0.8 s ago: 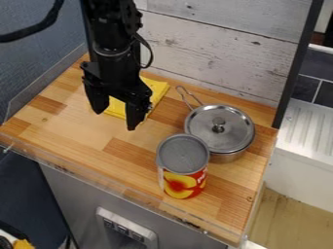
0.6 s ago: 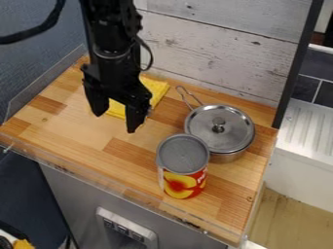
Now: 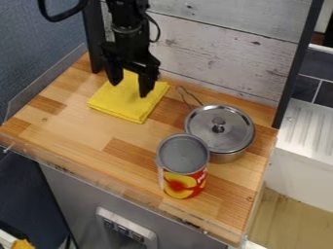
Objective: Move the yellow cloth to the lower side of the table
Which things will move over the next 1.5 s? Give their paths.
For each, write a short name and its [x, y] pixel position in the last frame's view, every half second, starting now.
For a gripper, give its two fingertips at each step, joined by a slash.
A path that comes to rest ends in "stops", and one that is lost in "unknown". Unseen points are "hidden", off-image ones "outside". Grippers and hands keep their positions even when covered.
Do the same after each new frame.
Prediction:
folded yellow cloth: [130, 96] [130, 96] [128, 103] [119, 126]
black robot gripper: [114, 85]/[143, 97] [110, 87]/[135, 97] [108, 94]/[133, 104] [98, 114]/[124, 126]

